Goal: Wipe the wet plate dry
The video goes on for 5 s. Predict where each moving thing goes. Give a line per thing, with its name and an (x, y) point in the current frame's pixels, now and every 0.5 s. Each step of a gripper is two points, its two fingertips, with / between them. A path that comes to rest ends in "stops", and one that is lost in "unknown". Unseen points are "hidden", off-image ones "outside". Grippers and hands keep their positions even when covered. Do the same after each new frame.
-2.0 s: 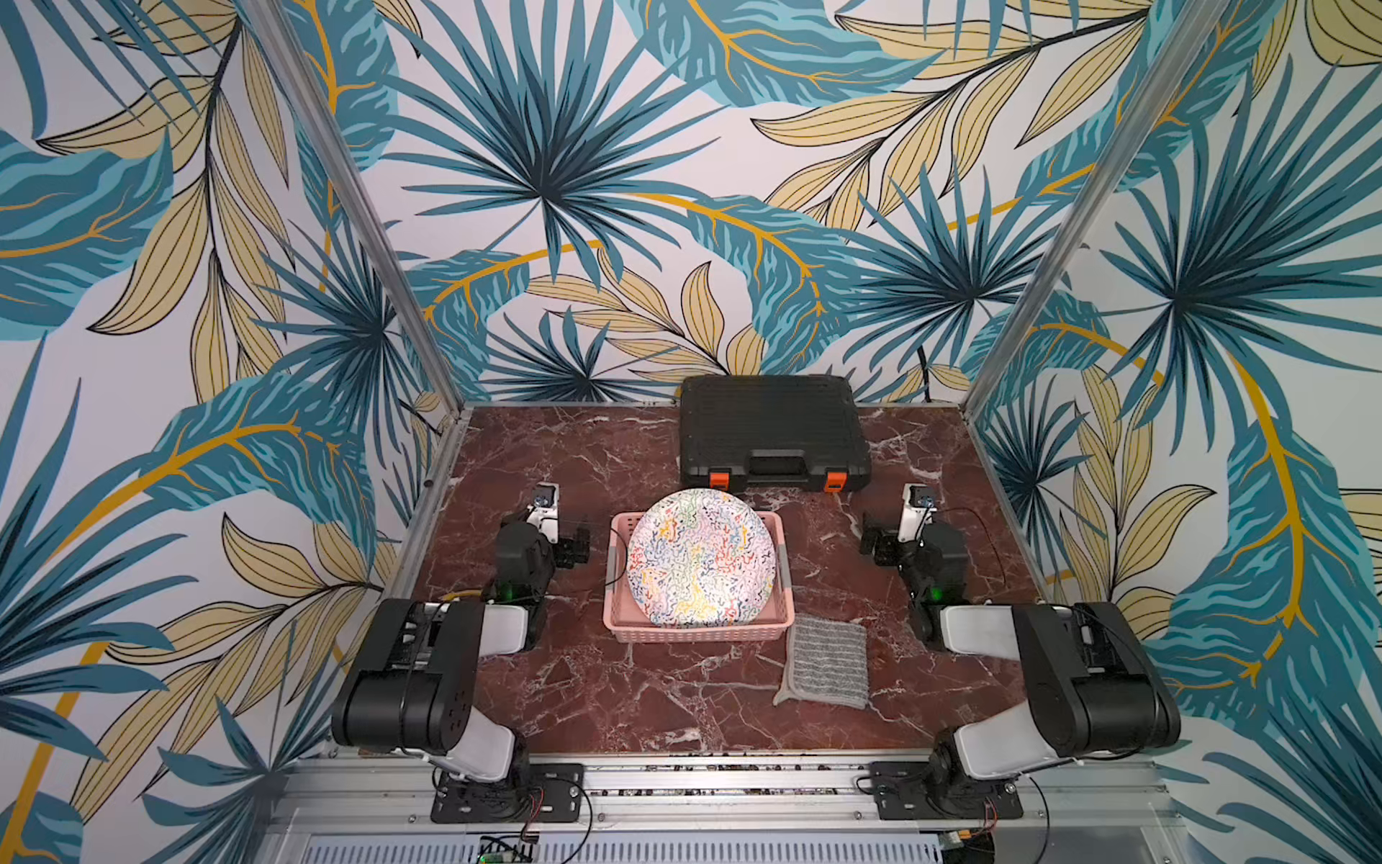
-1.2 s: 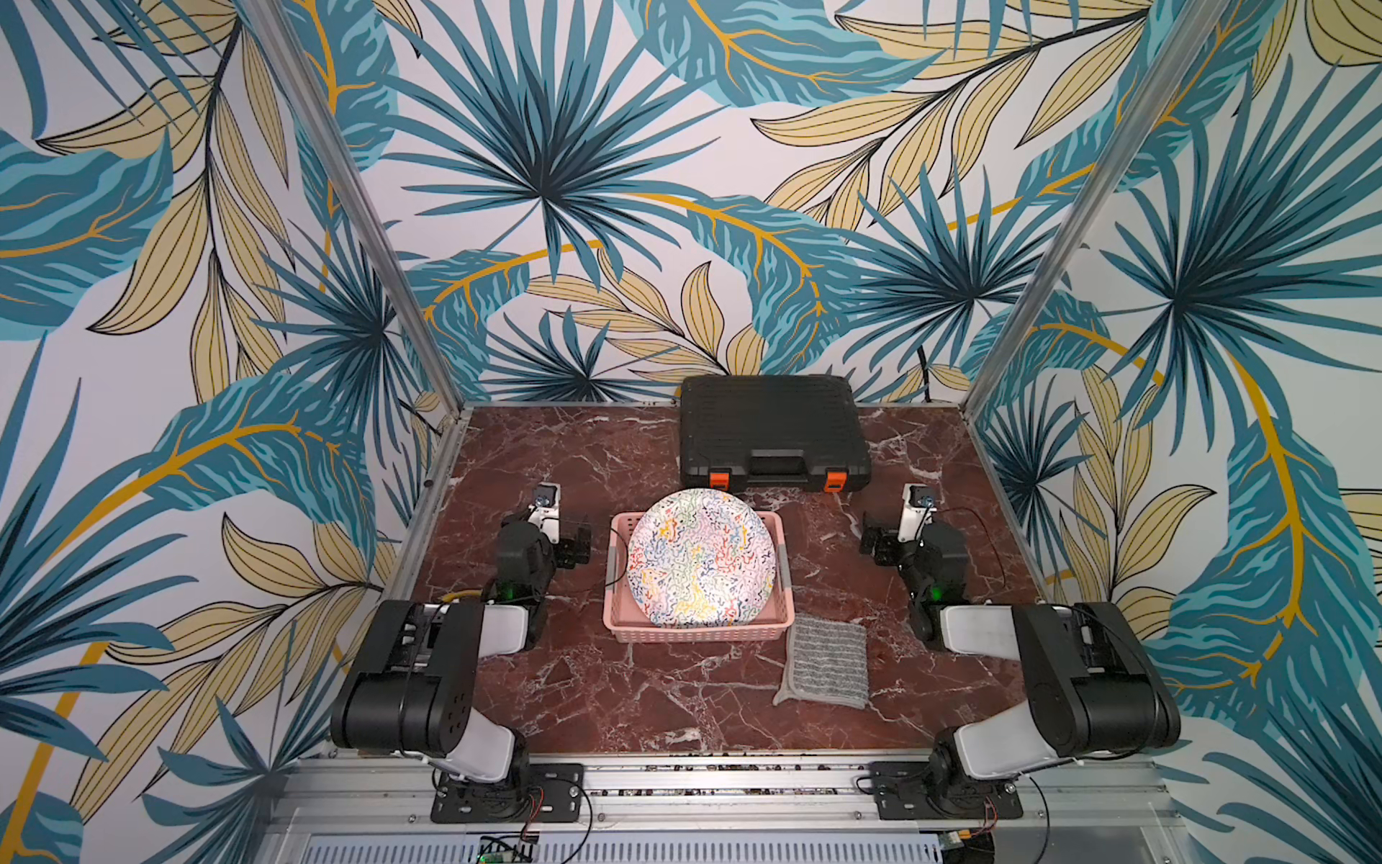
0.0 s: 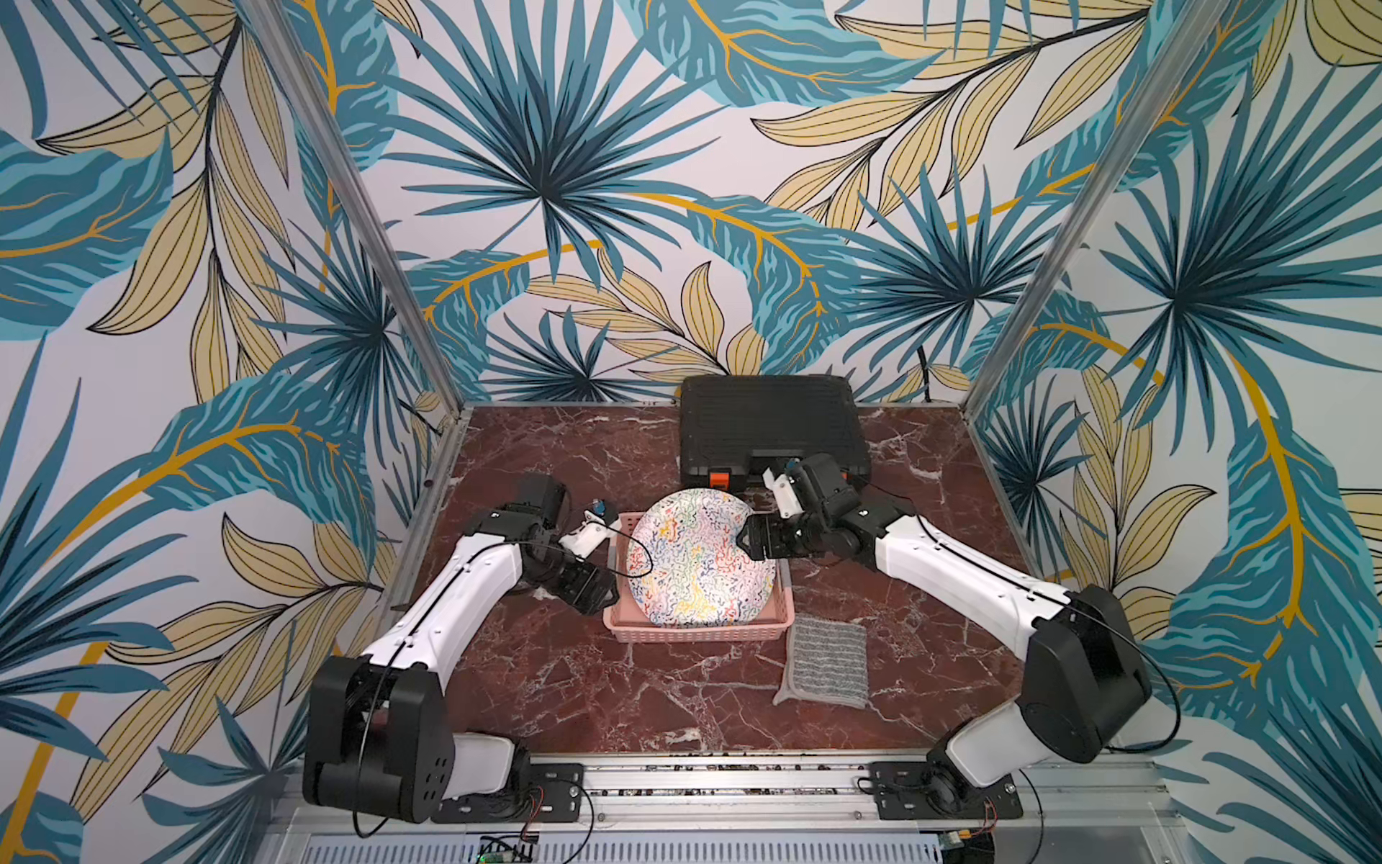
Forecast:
multicolored speckled plate: (700, 559) (700, 559) (700, 559) (697, 561) (691, 563) (685, 566) (679, 570) (684, 556) (694, 530) (694, 513) (689, 516)
robot's left gripper: (579, 574)/(616, 600) (589, 577)/(623, 598) (596, 573)/(628, 592) (597, 574)/(629, 592) (599, 578)/(630, 597) (595, 578)/(627, 596) (595, 578)/(627, 596) (592, 571)/(626, 591) (583, 513)/(625, 537) (607, 522)/(636, 540) (618, 524)/(638, 539)
robot's right gripper: (739, 541)/(778, 539) (742, 549)/(774, 543) (740, 539)/(771, 531) (737, 548)/(760, 542) (729, 549)/(748, 546) (727, 542)/(736, 543) (715, 542)/(721, 543) (715, 533)/(717, 533) (741, 498)/(743, 498) (747, 489)/(748, 489) (744, 485)/(745, 485)

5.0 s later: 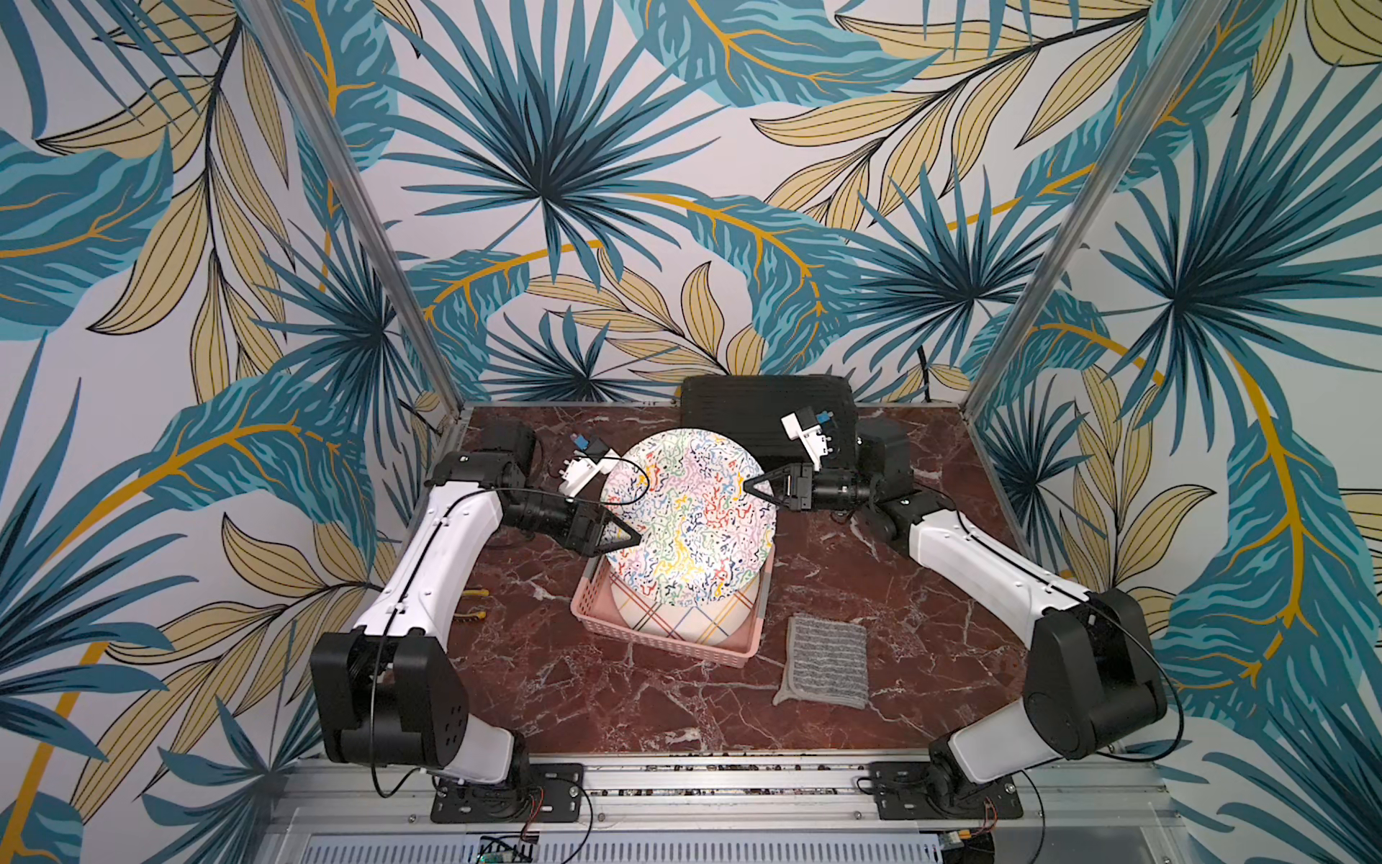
grey cloth: (825, 661) (825, 661) (825, 661) (825, 661) (825, 657) (827, 596) (735, 512) (683, 462) (689, 462) (628, 486) (736, 495)
robot's right gripper: (744, 486)/(745, 486) (742, 486)/(744, 486) (789, 533)/(821, 539) (818, 646)/(858, 651) (822, 649)/(822, 649) (834, 591)/(836, 591) (722, 484)/(724, 484) (685, 454)/(687, 454) (686, 457)/(688, 457) (631, 486)/(632, 485) (734, 489)/(735, 489)

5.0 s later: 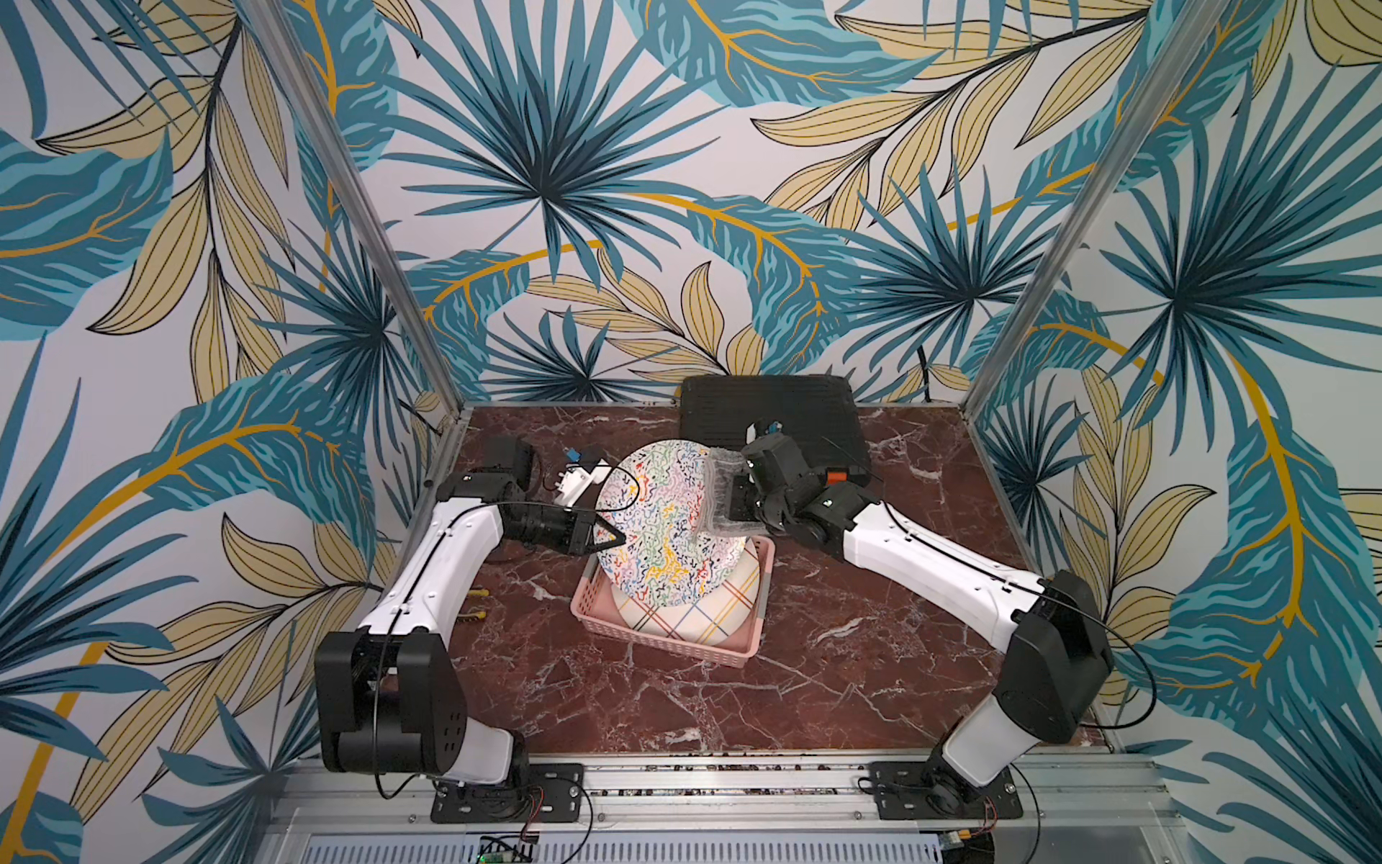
multicolored speckled plate: (674, 523) (672, 523) (668, 525) (668, 519) (669, 513) (667, 513) (676, 517) (696, 533) (704, 541) stops
grey cloth: (736, 495) (658, 529) (626, 535) (673, 533) (726, 530) (679, 549) (649, 523) (725, 408) (695, 406) (658, 460) (673, 479)
robot's left gripper: (623, 539)/(625, 539) (623, 537)/(624, 538) (618, 541)/(620, 542) (618, 535)/(620, 535) (621, 528)/(622, 529) (616, 529)/(618, 530) (622, 529)/(624, 530) (637, 545)/(638, 547) (651, 548)/(652, 551) stops
robot's right gripper: (734, 489)/(735, 489) (656, 514)/(657, 514) (621, 534)/(622, 533) (644, 576)/(646, 575) (734, 527)/(736, 527) (655, 550)/(656, 550) (667, 534)/(669, 534) (748, 408)/(749, 409) (694, 399)/(695, 400) (666, 473)/(667, 473) (681, 489)/(681, 489)

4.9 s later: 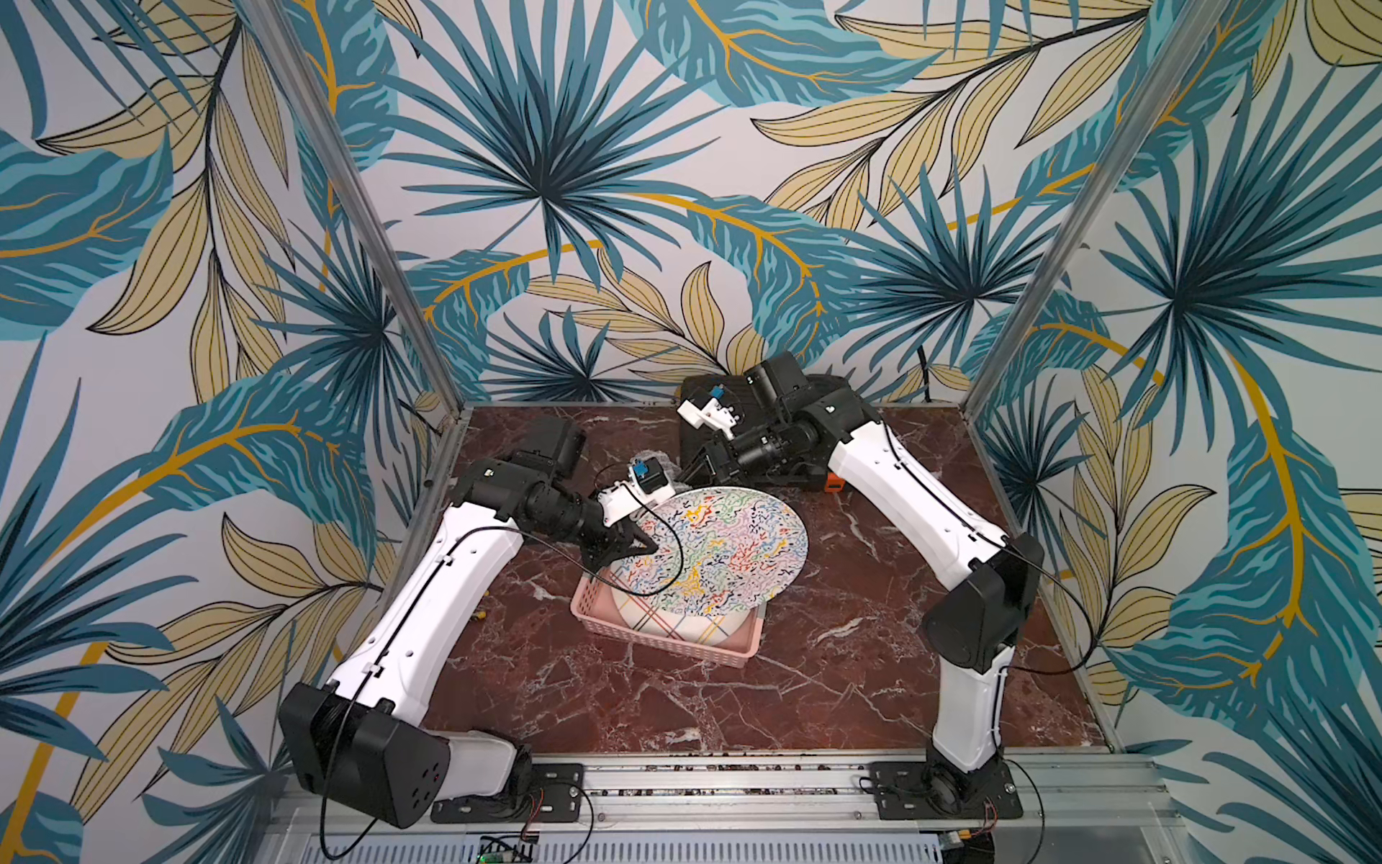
multicolored speckled plate: (710, 551) (702, 538) (696, 525) (695, 501) (695, 469) (690, 442) (685, 435) stops
grey cloth: (665, 484) (704, 460) (733, 446) (756, 467) (764, 490) (752, 511) (730, 530) (697, 538) (657, 536) (607, 525) (710, 553)
robot's left gripper: (654, 544)/(655, 547) (646, 534)/(647, 537) (637, 525)/(639, 527) (633, 518)/(635, 520) (633, 482)/(635, 484) (640, 470)/(641, 470) stops
robot's right gripper: (671, 492)/(672, 493) (716, 471)/(716, 472) (742, 455)/(743, 456) (761, 456)/(762, 457) (764, 472)/(764, 473) (754, 485)/(754, 486) (739, 513)/(740, 513) (711, 519)/(713, 518) (667, 521)/(669, 520) (626, 500)/(628, 500) (689, 476)/(691, 476)

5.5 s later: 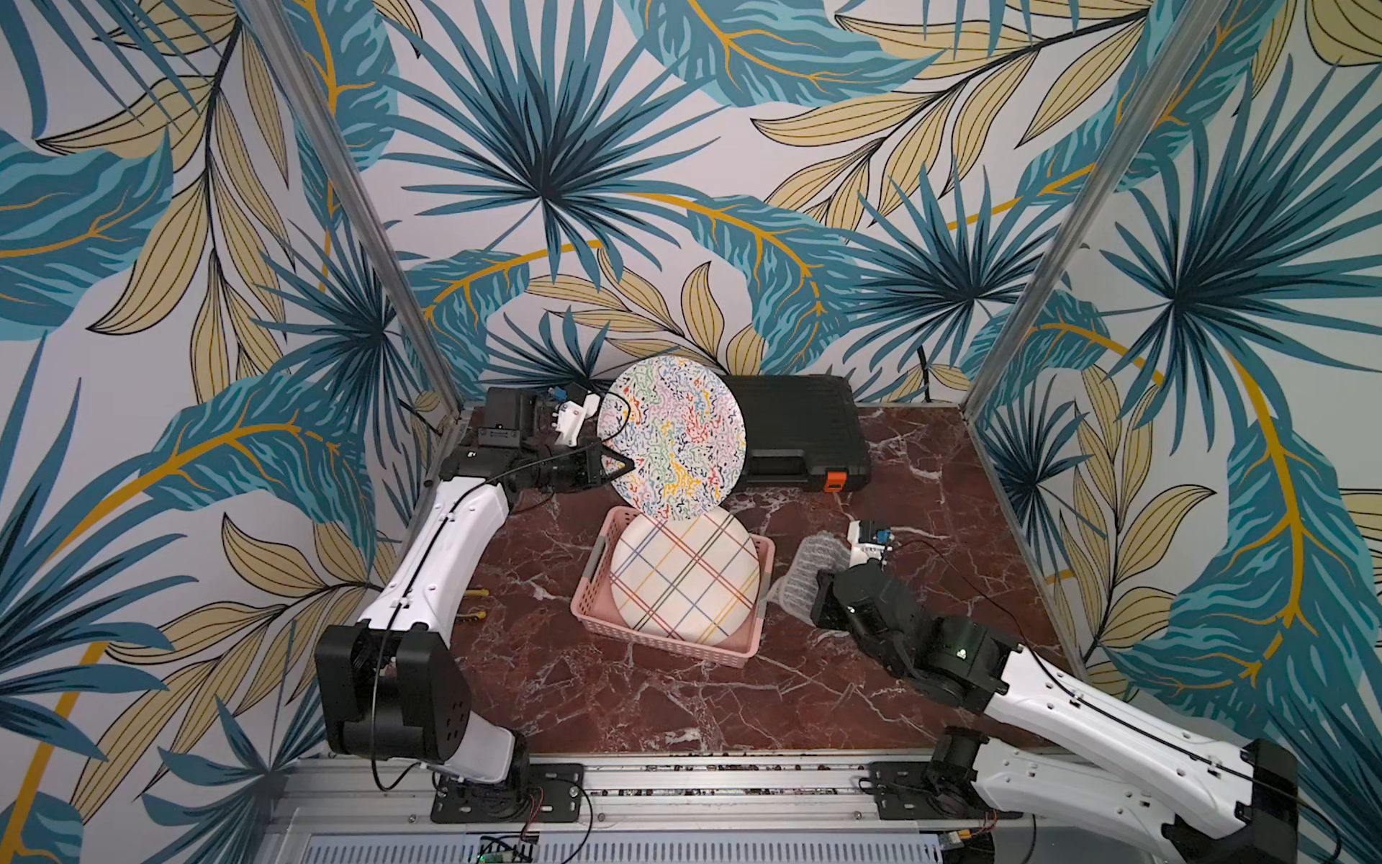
multicolored speckled plate: (672, 436) (677, 443) (688, 456) (711, 474) (734, 471) (825, 456) (936, 486) (948, 516) (934, 519) (924, 527) (922, 529)
grey cloth: (814, 581) (819, 624) (823, 652) stops
robot's left gripper: (628, 464)/(631, 464) (629, 462)/(631, 461) (637, 479)/(639, 479) (650, 503)/(651, 503) (653, 504)/(658, 504) (605, 483)/(641, 495) (571, 523)/(612, 538) stops
robot's right gripper: (821, 575)/(822, 575) (804, 640)/(842, 645) (791, 546)/(829, 553) (770, 501)/(781, 505) (773, 485)/(774, 485) (868, 459)/(869, 461) (961, 521)/(961, 525) (961, 551)/(961, 554) (948, 538)/(948, 542) (940, 567)/(942, 580) (937, 562)/(946, 600)

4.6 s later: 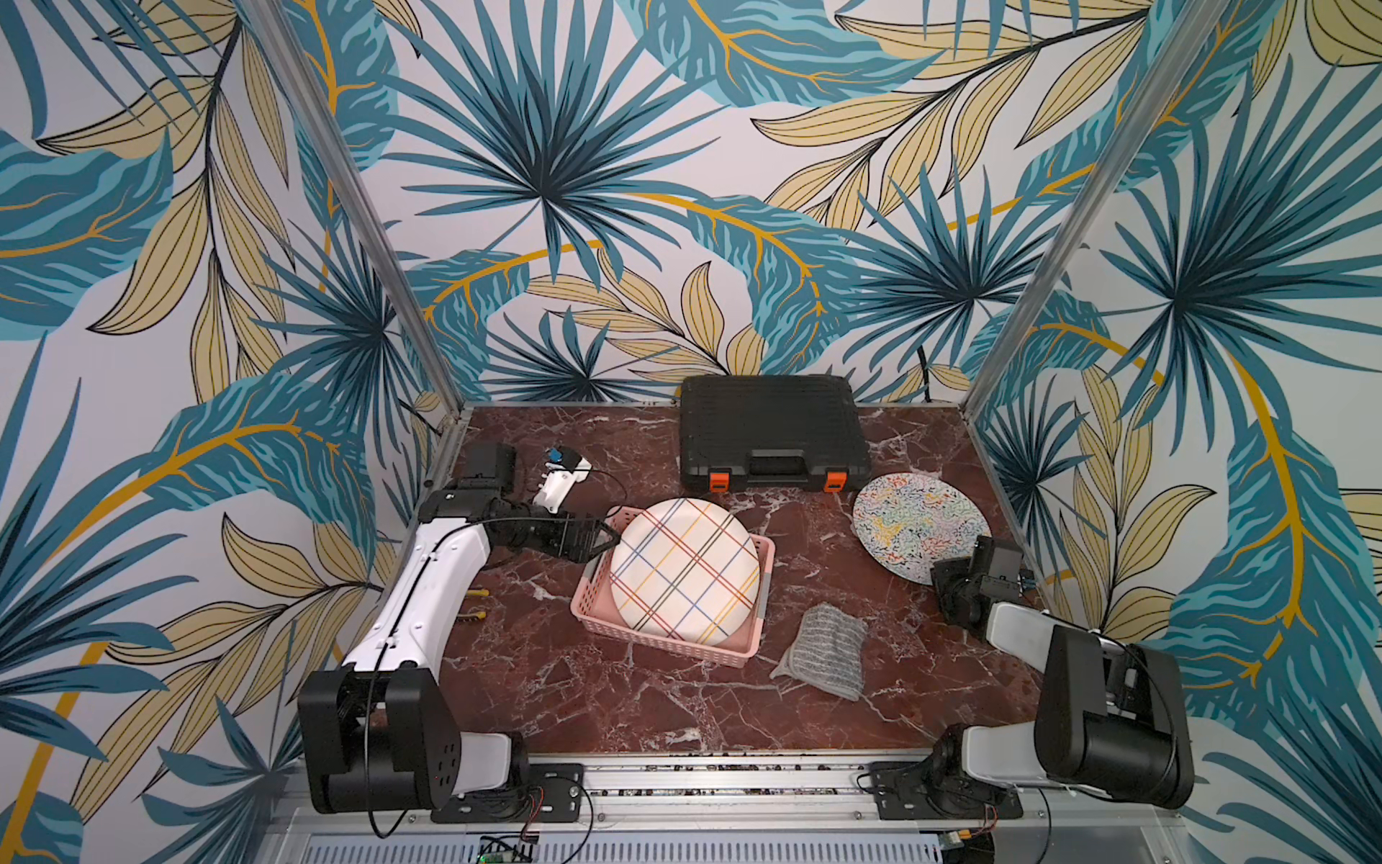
white plaid plate: (685, 572) (685, 572) (685, 572) (685, 572) (688, 571) (676, 560) (660, 542) (669, 523) stops
robot's left gripper: (580, 526)/(618, 538) (580, 526)/(618, 538) (583, 525)/(620, 537) (584, 526)/(620, 538) (585, 527)/(621, 538) (586, 526)/(622, 538) (587, 527)/(622, 538) (583, 529)/(621, 536) (607, 540)/(628, 543) (622, 542)/(623, 542) (620, 546)/(621, 546)
robot's right gripper: (937, 571)/(940, 586) (938, 563)/(950, 605) (831, 507)/(860, 530) (735, 547)/(772, 543) (730, 548)/(763, 541) (720, 553)/(747, 548) (710, 528)/(712, 528) (735, 512)/(737, 512) (721, 513)/(722, 513) (730, 519)/(743, 521) (794, 581)/(832, 588)

